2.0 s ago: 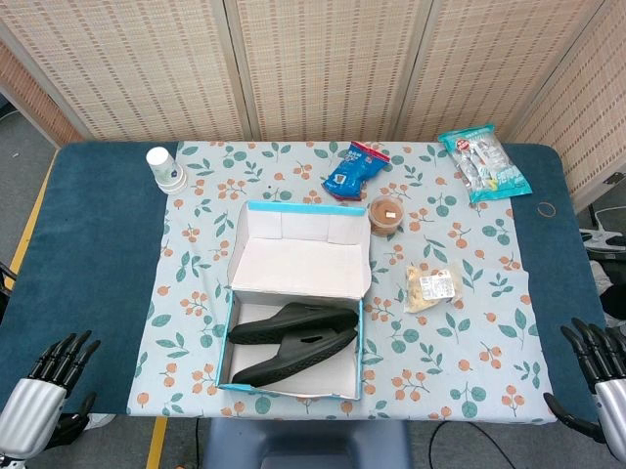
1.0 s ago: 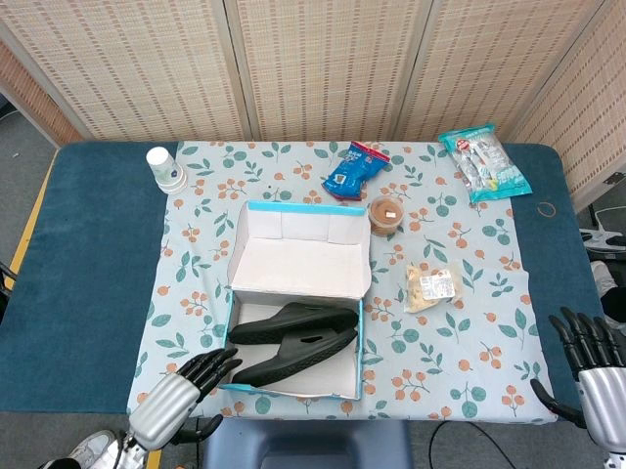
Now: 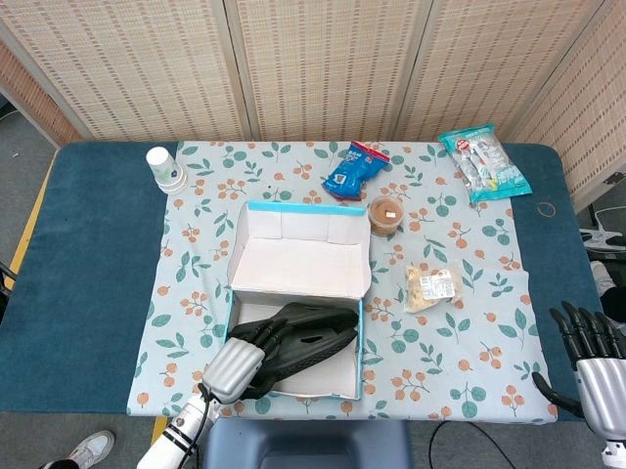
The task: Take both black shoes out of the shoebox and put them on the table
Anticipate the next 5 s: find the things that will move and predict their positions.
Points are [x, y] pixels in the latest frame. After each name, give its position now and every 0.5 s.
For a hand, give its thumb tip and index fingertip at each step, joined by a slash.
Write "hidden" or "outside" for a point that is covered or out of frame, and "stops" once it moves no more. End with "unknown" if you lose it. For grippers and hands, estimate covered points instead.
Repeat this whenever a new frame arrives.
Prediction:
black slide shoe: [295, 358] [296, 359] [296, 362] [295, 362] [295, 366] [293, 374] [297, 377] [306, 363] [302, 346] [304, 352] [270, 313]
black slide shoe: [293, 324] [295, 325] [294, 326] [292, 325] [291, 328] [289, 333] [292, 336] [303, 328] [303, 320] [300, 344] [297, 356]
open blue and white shoebox: [296, 299] [298, 301] [297, 301] [297, 302] [296, 305] [291, 312] [294, 314] [302, 308] [302, 306] [304, 319] [304, 323]
left robot hand: [271, 383]/[292, 327] [272, 384]/[294, 339] [269, 383]/[292, 346] [269, 382]/[290, 349] [268, 384]/[287, 351] [261, 390]/[281, 356] [265, 389]/[286, 356] [268, 379]/[295, 342] [260, 367]/[291, 329] [264, 368]/[294, 331] [229, 332]/[258, 290]
right robot hand: [534, 372]/[551, 309] [537, 374]/[554, 311] [540, 374]/[559, 310] [541, 375]/[560, 311] [542, 374]/[562, 310] [541, 373]/[561, 310] [541, 374]/[560, 311] [540, 374]/[559, 311] [522, 376]/[534, 313] [466, 386]/[454, 327] [441, 400]/[416, 343]

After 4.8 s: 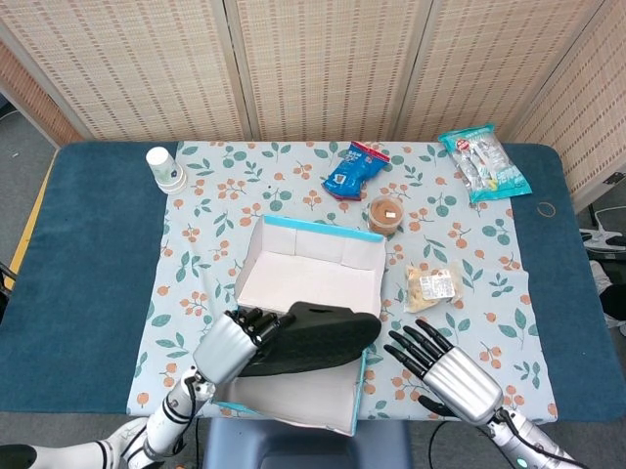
black slide shoe: [305, 344] [217, 267] [162, 243] [156, 252] [189, 237] [201, 234] [194, 274] [196, 282] stops
left robot hand: [261, 359]/[294, 318] [180, 292]/[204, 248] [134, 267]/[149, 222] [132, 269]/[144, 231] [148, 271]/[146, 222] [158, 280]/[156, 224] [153, 284]/[153, 231] [210, 369]/[231, 319] [256, 386]/[282, 340] [268, 380]/[293, 341] [271, 373]/[285, 342]
right robot hand: [420, 399]/[384, 346] [473, 401]/[463, 338] [482, 416]/[473, 352] [481, 419]/[470, 354] [483, 421]/[471, 357] [478, 421]/[468, 357] [486, 424]/[475, 359] [481, 427]/[469, 361] [485, 425]/[475, 359] [489, 423]/[480, 356] [490, 421]/[481, 353]

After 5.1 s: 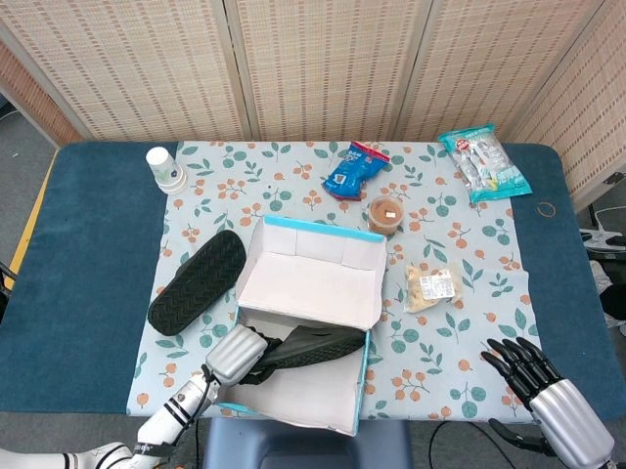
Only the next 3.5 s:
black slide shoe: [197, 282] [197, 282] [197, 282] [197, 282] [195, 275] [194, 250] [193, 249] [198, 252]
black slide shoe: [302, 351] [262, 307] [178, 291] [186, 327] [183, 315] [185, 296] [174, 286] [179, 294]
left robot hand: [272, 371]/[283, 342] [231, 338]/[234, 303] [149, 327]/[153, 286] [152, 354]/[162, 320] [153, 337]/[159, 304] [156, 324]/[162, 287] [151, 318]/[154, 272] [159, 317]/[167, 267]

